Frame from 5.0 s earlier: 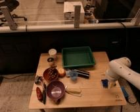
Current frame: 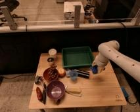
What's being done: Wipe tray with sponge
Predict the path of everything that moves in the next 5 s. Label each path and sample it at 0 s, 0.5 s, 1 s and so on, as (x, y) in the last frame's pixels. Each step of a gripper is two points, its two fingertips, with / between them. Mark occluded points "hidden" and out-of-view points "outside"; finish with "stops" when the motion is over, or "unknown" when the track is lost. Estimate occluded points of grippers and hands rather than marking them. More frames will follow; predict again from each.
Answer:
blue sponge: (95, 70) (92, 69) (90, 68) (88, 68) (86, 67) (84, 66) (82, 66) (80, 65) (78, 64) (76, 64) (74, 63)
robot's right gripper: (97, 70)/(96, 69) (92, 67)/(91, 66) (87, 65)/(86, 64) (85, 64)/(84, 64) (81, 64)/(80, 63) (77, 63)/(76, 62) (76, 63)/(75, 62) (76, 62)/(75, 61) (77, 63)/(73, 60) (78, 64)/(73, 60) (78, 65)/(72, 59)

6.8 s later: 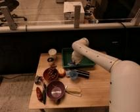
robot's right gripper: (77, 64)/(74, 61) (77, 60)/(75, 58) (80, 62)/(73, 55) (80, 64)/(71, 55) (80, 65)/(71, 57) (81, 65)/(71, 57) (83, 63)/(72, 57) (83, 63)/(72, 58) (80, 64)/(72, 59) (77, 62)/(76, 62) (77, 63)/(76, 62)

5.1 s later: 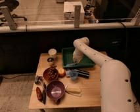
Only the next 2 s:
blue sponge: (72, 65) (73, 64) (75, 63) (76, 61) (78, 59)
robot's right gripper: (77, 62)/(77, 62) (78, 62)/(77, 61) (83, 58)/(82, 58) (85, 56)/(84, 56) (85, 56)/(85, 55)

